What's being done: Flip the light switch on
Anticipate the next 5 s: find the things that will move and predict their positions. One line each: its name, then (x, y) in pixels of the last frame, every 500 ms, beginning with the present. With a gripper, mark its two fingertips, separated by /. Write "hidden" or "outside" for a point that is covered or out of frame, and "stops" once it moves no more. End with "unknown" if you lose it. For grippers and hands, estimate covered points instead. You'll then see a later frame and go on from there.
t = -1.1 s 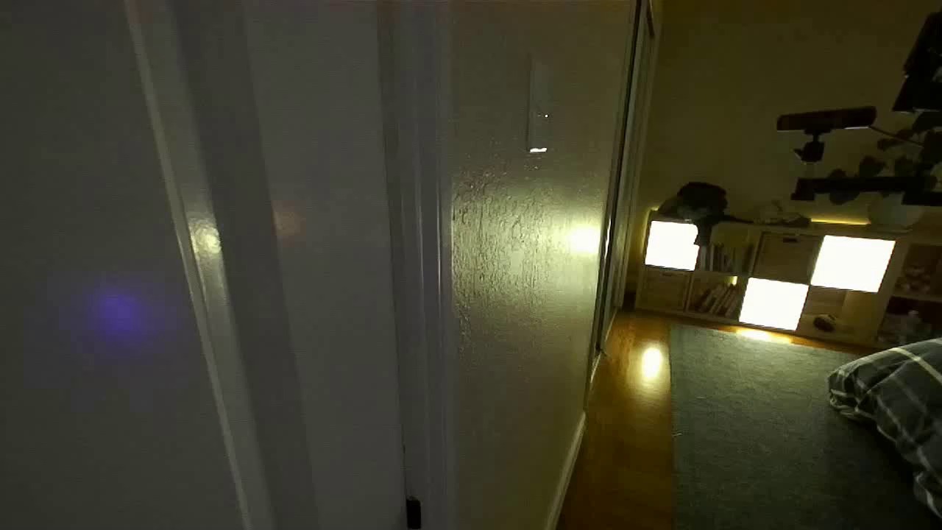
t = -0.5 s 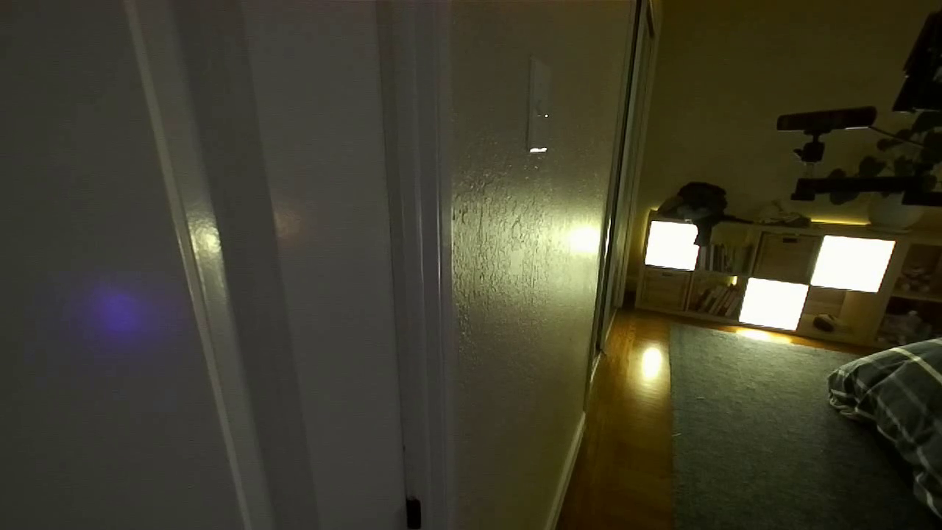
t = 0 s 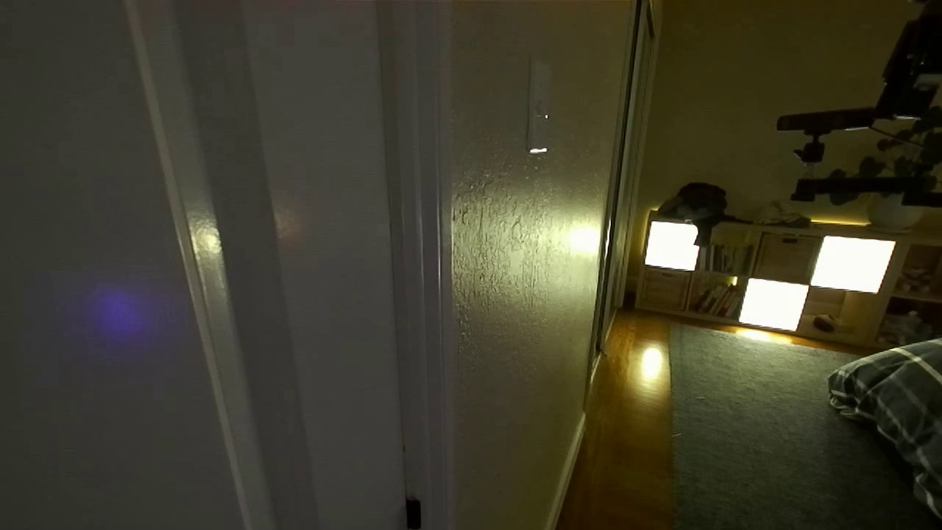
gripper: (881, 120)/(904, 119) (774, 126)/(779, 122) (723, 123)/(720, 119) (722, 122)/(719, 118) (719, 125)/(716, 121) (682, 124)/(675, 121) (625, 127)/(611, 123) (577, 143)/(567, 143) (552, 134)/(552, 134) (547, 115)/(546, 115) (551, 116)/(549, 116)

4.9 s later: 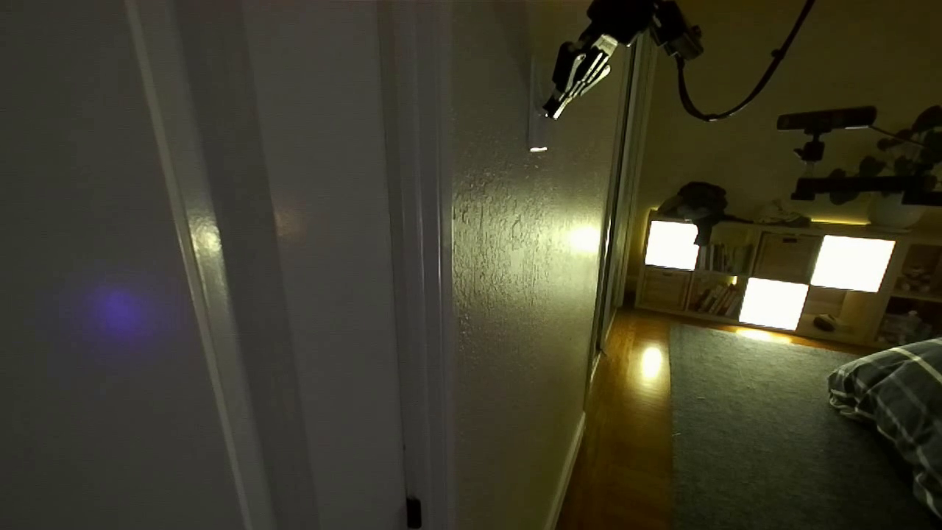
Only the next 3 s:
gripper: (549, 115)/(547, 115) (554, 125)/(553, 125) (549, 133)/(547, 133) (548, 120)/(547, 120) (549, 109)/(548, 109) (575, 130)/(573, 130) (644, 157)/(643, 157)

